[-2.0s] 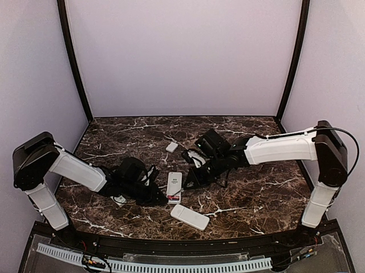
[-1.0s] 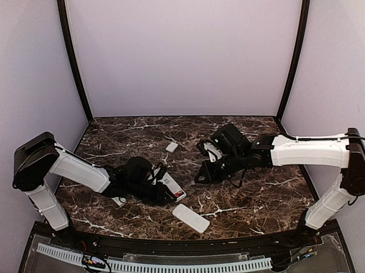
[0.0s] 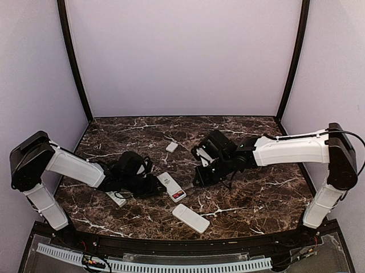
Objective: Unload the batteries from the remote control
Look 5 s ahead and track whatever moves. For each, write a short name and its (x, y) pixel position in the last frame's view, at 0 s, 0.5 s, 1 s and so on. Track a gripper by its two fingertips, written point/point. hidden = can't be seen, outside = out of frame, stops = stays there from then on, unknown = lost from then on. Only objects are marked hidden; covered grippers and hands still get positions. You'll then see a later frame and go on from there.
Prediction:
thin screwdriver: (193, 185) (193, 185) (192, 185) (192, 186) (192, 187) (192, 187) (192, 187) (187, 183) (184, 181) (189, 183) (192, 185)
robot's left gripper: (159, 192)/(166, 189) (161, 192)/(167, 189) (162, 192)/(167, 189) (162, 192)/(167, 190) (162, 192)/(167, 190) (165, 192)/(169, 190) (167, 193)/(169, 191) (167, 193)/(169, 192) stops
robot's right gripper: (194, 184)/(196, 184) (194, 184)/(196, 184) (192, 184)/(194, 184) (193, 184)/(195, 184) (193, 186)/(194, 186) (192, 186)/(194, 186) (192, 186)/(194, 186) (191, 185)/(193, 185) (180, 179)/(181, 179) (193, 181)/(194, 181) (194, 183)/(196, 183)

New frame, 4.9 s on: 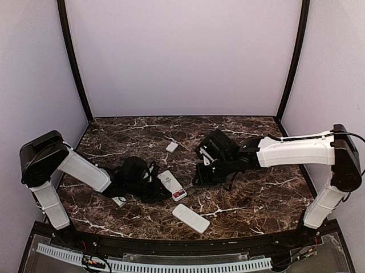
thin screwdriver: (192, 184) (193, 186) (194, 187) (188, 187) (181, 184) (192, 182) stops
robot's left gripper: (169, 195)/(171, 195) (170, 195)/(171, 195) (170, 195)/(171, 195) (170, 195)/(171, 195) (170, 195)/(171, 195) (155, 179)/(164, 176) (149, 170)/(161, 170) (149, 176)/(161, 180) (155, 177)/(163, 181) stops
robot's right gripper: (194, 183)/(196, 183) (194, 185)/(196, 185) (194, 185)/(196, 185) (195, 187)/(197, 187) (182, 184)/(183, 184) (198, 180)/(200, 180) stops

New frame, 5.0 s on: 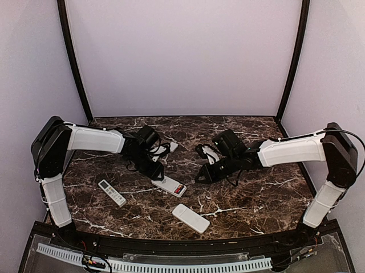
robot's right gripper: (196, 180)/(198, 180) (197, 179)/(198, 179) (197, 179)/(198, 178) (196, 180)/(198, 179) (197, 179)/(198, 178) (197, 176)/(198, 176) (196, 181)/(197, 180) (196, 181)/(197, 181) (196, 185)/(197, 184) (191, 188)/(192, 188) (196, 184)/(197, 184)

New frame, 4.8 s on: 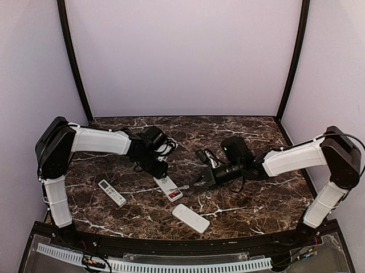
thin screwdriver: (188, 187) (191, 185) (193, 184) (194, 185) (194, 186) (193, 187) (192, 188) (191, 189) (189, 189) (186, 188) (194, 180)
robot's right gripper: (191, 186)/(192, 186) (199, 186)/(200, 186) (195, 185)/(197, 185) (195, 187)/(197, 187) (195, 186)/(196, 186) (194, 188)/(196, 187) (193, 187)/(194, 187) (190, 189)/(192, 188) (193, 189)/(195, 190) (184, 189)/(185, 189) (195, 177)/(197, 177)

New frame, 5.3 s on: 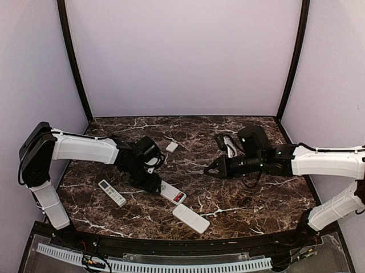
thin screwdriver: (204, 172) (211, 176) (210, 177) (208, 178) (207, 179) (206, 182) (209, 186) (212, 190) (200, 189) (198, 183) (197, 185)
robot's left gripper: (148, 188)/(160, 192) (167, 182)/(178, 187) (172, 182)/(182, 188) (164, 188)/(174, 194) (159, 192)/(172, 202) (160, 194)/(169, 204) (160, 194)/(168, 203) (164, 193)/(170, 204) stops
robot's right gripper: (205, 172)/(206, 172) (212, 176)/(213, 176) (211, 176)/(212, 176) (209, 177)/(211, 177) (209, 178)/(210, 178) (206, 182)/(208, 182) (213, 181)/(215, 181) (213, 191)/(215, 191) (201, 188)/(203, 188) (199, 182)/(201, 182) (197, 185)/(199, 185)

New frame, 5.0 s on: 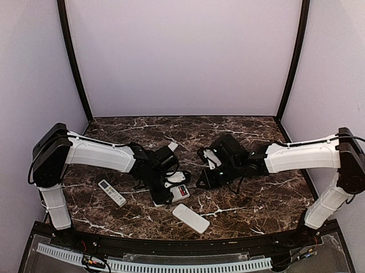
thin screwdriver: (197, 185) (196, 187) (194, 188) (192, 186) (205, 182) (207, 187) (200, 189) (197, 192) (196, 193) stops
robot's right gripper: (197, 185)/(199, 185) (197, 187)/(198, 186) (196, 190)/(198, 189) (188, 186)/(190, 186) (208, 180)/(209, 180) (209, 187)/(210, 188) (200, 188)/(202, 189) (198, 192)/(200, 193) (197, 193)/(199, 193) stops

